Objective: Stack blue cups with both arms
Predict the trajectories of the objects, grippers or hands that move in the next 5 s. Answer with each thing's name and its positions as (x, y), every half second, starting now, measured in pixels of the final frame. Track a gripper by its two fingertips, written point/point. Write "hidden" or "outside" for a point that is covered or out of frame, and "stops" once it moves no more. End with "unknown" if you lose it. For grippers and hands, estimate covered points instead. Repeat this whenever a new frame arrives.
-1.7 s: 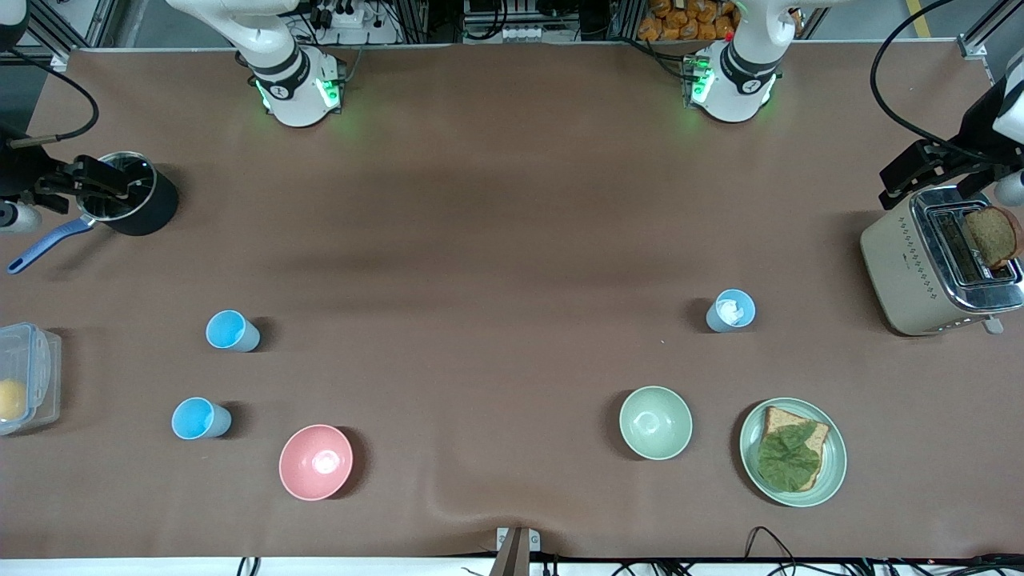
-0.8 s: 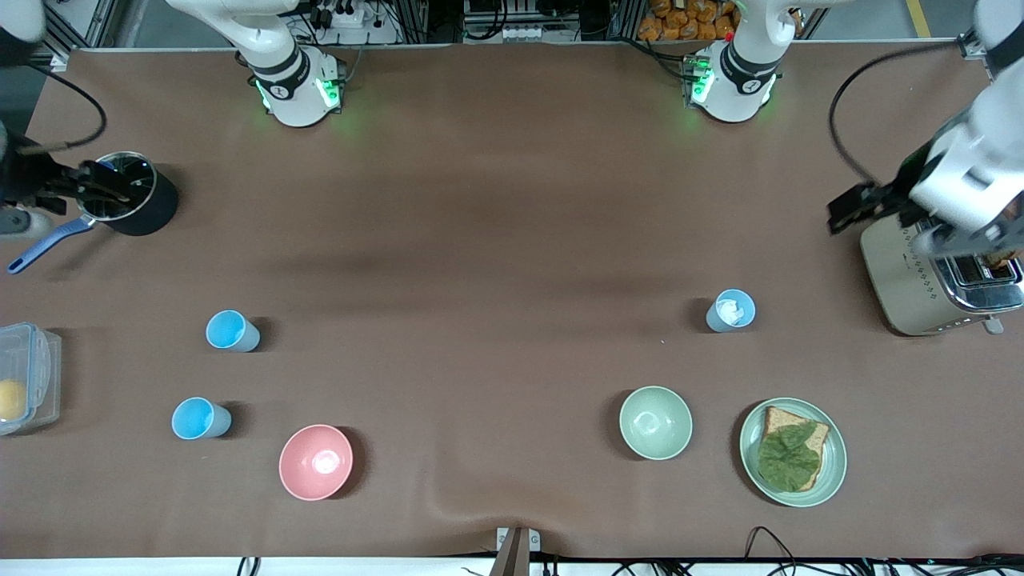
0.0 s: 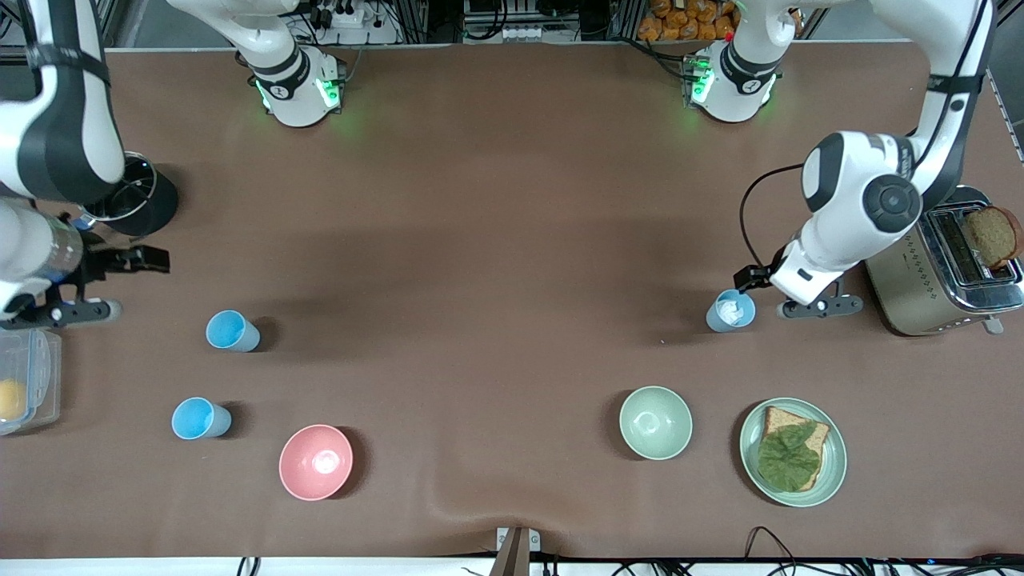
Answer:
bright blue cup: (232, 331) (232, 331) (233, 331) (239, 328) (244, 325) (247, 322) (241, 318) (230, 302) (295, 275) (344, 257) (416, 259)
pale blue cup: (731, 310) (731, 310) (724, 309) (696, 306) (669, 302) (630, 294) (552, 270) (510, 271) stops
robot's left gripper: (743, 289)/(787, 285) (742, 295)/(764, 293) (735, 302)/(756, 300) (736, 303)/(749, 302) (716, 303)/(718, 302) (648, 290)/(649, 290) (564, 261)/(566, 261) (525, 261)/(526, 260) (513, 270)/(529, 262) (572, 292)/(614, 268) (718, 297)/(769, 278)
robot's right gripper: (105, 274)/(164, 268) (162, 305)/(211, 312) (183, 304)/(224, 318) (220, 322)/(258, 334) (247, 326)/(278, 337) (257, 329)/(264, 332) (251, 324)/(254, 325) (244, 309)/(248, 310) (324, 282)/(328, 284) (350, 262)/(354, 264) (423, 274)/(426, 277)

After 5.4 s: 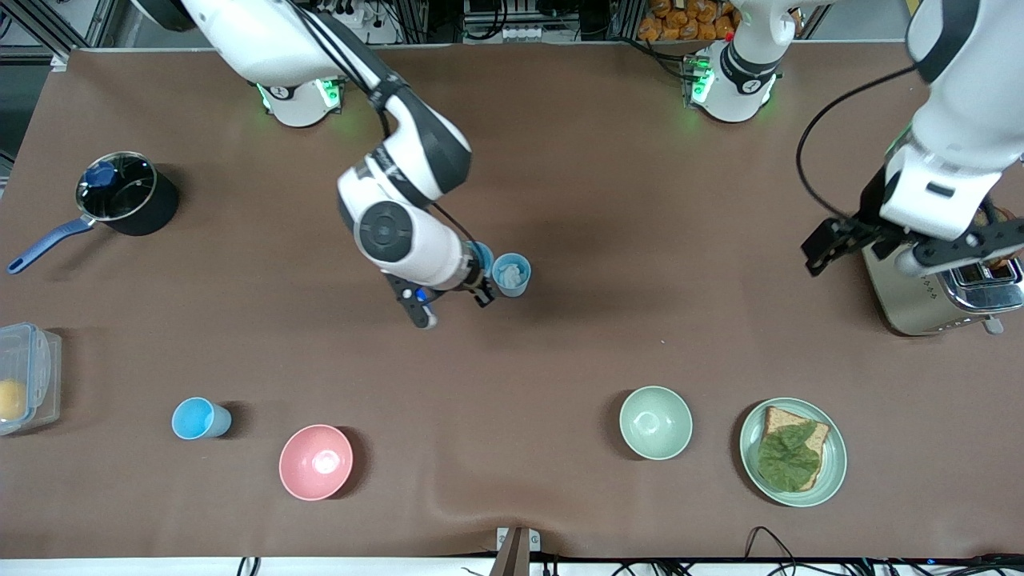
bright blue cup: (477, 264) (512, 266) stops
robot's left gripper: (813, 271)/(873, 255) (822, 243)/(886, 228) (823, 236)/(886, 221) (822, 234)/(885, 219) (820, 234)/(884, 219) (817, 233)/(881, 218) (814, 232)/(877, 217) (814, 232)/(877, 218) (821, 217)/(889, 210) (831, 195)/(904, 194) (867, 199)/(940, 197)
robot's right gripper: (483, 279)/(485, 282) (519, 265)/(521, 269) (517, 269)/(519, 273) (518, 273)/(523, 279) (472, 276)/(497, 309) (300, 307)/(342, 334) (139, 265)/(194, 275) (22, 201)/(91, 193) (59, 190)/(127, 186) (40, 170)/(111, 163) (44, 182)/(113, 176)

